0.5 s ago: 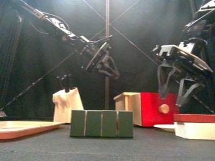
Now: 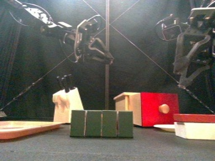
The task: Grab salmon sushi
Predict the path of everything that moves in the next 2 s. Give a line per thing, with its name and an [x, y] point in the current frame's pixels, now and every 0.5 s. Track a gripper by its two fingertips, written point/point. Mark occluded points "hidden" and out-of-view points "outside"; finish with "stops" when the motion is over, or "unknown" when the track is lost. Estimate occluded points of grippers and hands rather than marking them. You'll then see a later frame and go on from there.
left gripper: [113, 60]/[111, 64] [103, 56]/[101, 59] [93, 52]/[92, 55] [91, 52]/[89, 56] [90, 53]/[88, 57]
right gripper: [176, 73]/[181, 87] [193, 94]/[190, 102] [210, 115]/[198, 116] [214, 123]/[203, 122] [214, 126]/[206, 124]

